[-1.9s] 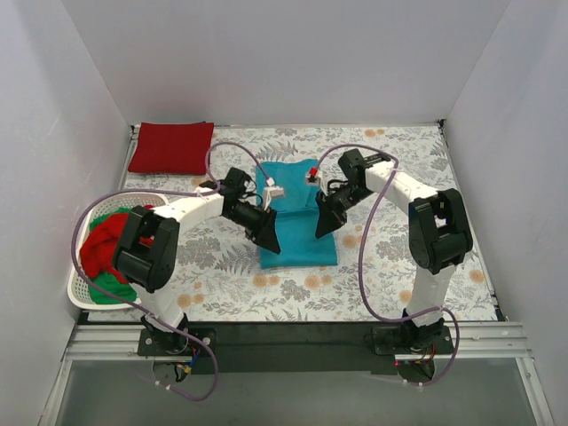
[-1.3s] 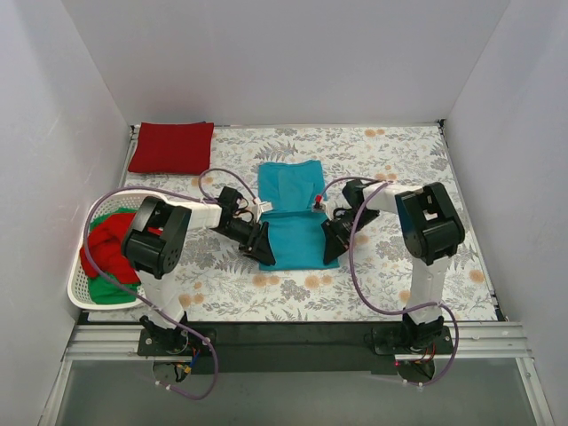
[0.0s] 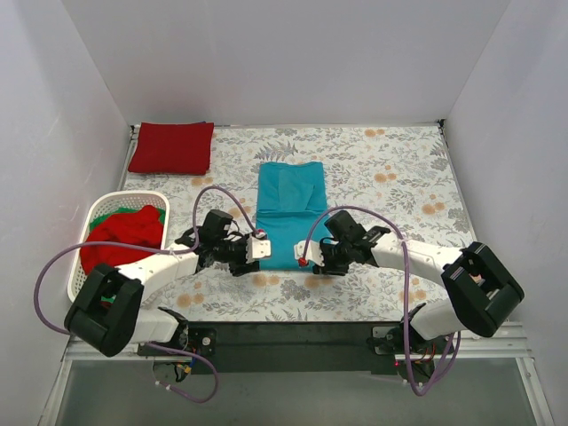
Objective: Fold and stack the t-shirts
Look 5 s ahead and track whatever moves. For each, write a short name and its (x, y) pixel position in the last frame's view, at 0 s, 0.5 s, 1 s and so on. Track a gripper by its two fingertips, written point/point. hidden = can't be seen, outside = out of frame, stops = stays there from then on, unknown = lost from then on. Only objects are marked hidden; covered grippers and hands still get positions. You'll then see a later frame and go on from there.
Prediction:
teal t-shirt: (291, 217) (291, 213) (292, 205) (292, 208) (289, 248) (285, 249) (285, 253) (284, 258) (282, 257) (282, 258) (289, 250)
robot's left gripper: (260, 255)/(260, 270) (263, 262)/(263, 267) (262, 241)/(262, 243) (260, 236)/(260, 238) (259, 229)/(259, 231) (257, 222)/(257, 224) (256, 231)/(257, 232) (256, 229)/(256, 230) (246, 207)/(254, 215) (270, 227)/(275, 227) (272, 216)/(277, 212)
robot's right gripper: (324, 273)/(323, 264) (321, 266)/(321, 266) (322, 246)/(322, 246) (324, 241)/(324, 241) (324, 238)/(324, 238) (314, 223)/(314, 223) (317, 235)/(317, 235) (315, 234)/(315, 234) (322, 216)/(326, 202) (299, 236)/(299, 235) (314, 216)/(314, 216)

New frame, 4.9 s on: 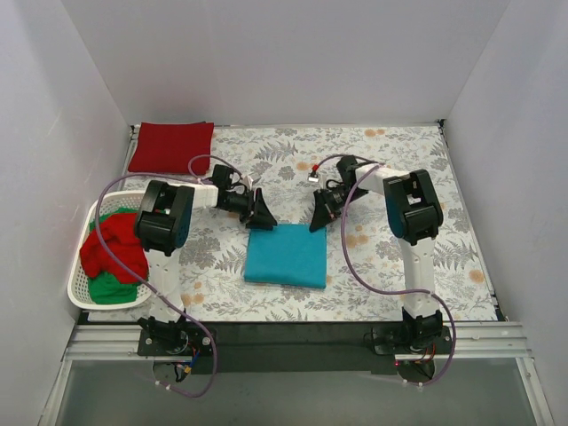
teal t-shirt: (286, 255) (299, 235) (300, 234) (304, 227) stops
robot's left gripper: (272, 228)/(277, 224) (268, 206)/(275, 200) (280, 238)/(286, 230) (281, 217)/(286, 212) (286, 255)/(291, 250) (273, 230)/(281, 224) (223, 177)/(240, 167) (197, 194)/(219, 183) (194, 201)/(217, 190) (195, 200)/(218, 189) (206, 199)/(226, 185)
robot's right gripper: (310, 229)/(311, 229) (316, 201)/(322, 198) (306, 237)/(312, 237) (312, 221)/(316, 219) (317, 250)/(320, 252) (322, 237)/(325, 237) (291, 225)/(295, 217) (270, 249)/(272, 239) (264, 256)/(266, 246) (265, 246)/(265, 246) (267, 239)/(267, 239)

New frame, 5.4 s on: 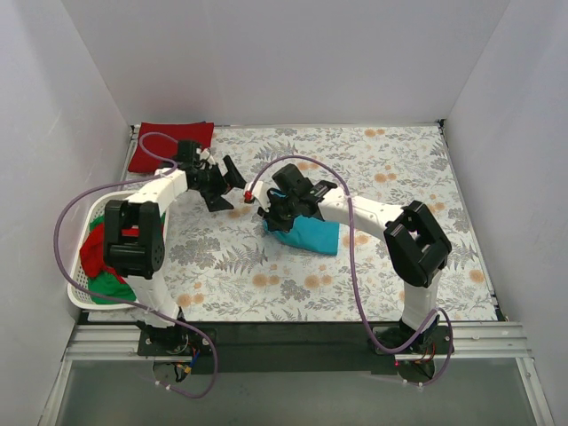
teal t-shirt: (304, 223) (304, 223) (304, 222) (304, 222) (287, 206) (242, 173) (219, 152) (212, 141) (208, 130) (206, 131) (198, 133)
robot's left gripper: (233, 207)/(252, 189) (260, 224)/(278, 202) (274, 218)/(282, 207) (278, 210)/(281, 207) (269, 186)/(270, 185) (226, 151)/(228, 151) (210, 125)/(212, 126) (206, 119)/(208, 120) (203, 108)/(205, 108) (200, 109)/(202, 109) (189, 110)/(192, 110)
robot's right gripper: (269, 228)/(269, 228) (270, 227)/(270, 227) (270, 222)/(270, 222) (270, 222)/(270, 222) (286, 206)/(299, 188) (311, 194)/(325, 174) (317, 202)/(332, 181) stops

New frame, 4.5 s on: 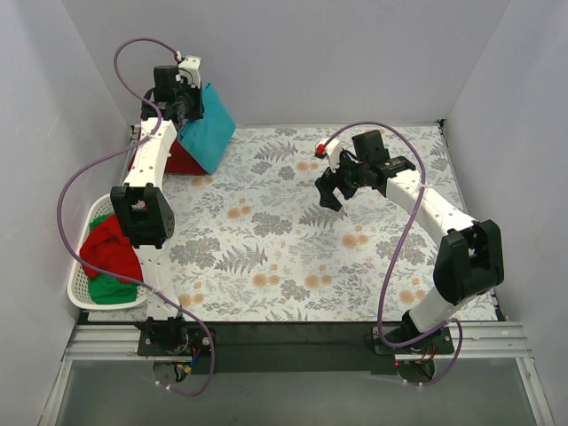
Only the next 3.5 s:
teal t-shirt: (206, 130) (198, 132) (186, 138) (177, 137) (173, 138) (167, 141) stops
robot's left gripper: (201, 109)/(203, 109) (193, 110)/(195, 110) (168, 111)/(170, 112) (163, 114)/(165, 115) (156, 115)/(159, 116) (124, 109)/(150, 114) (133, 112)/(162, 113) (224, 176)/(250, 182)
robot's right gripper: (321, 203)/(335, 182) (321, 203)/(335, 182) (320, 205)/(334, 184) (319, 206)/(333, 186) (318, 206)/(332, 185) (318, 205)/(332, 185) (324, 203)/(339, 184) (375, 187)/(398, 174)

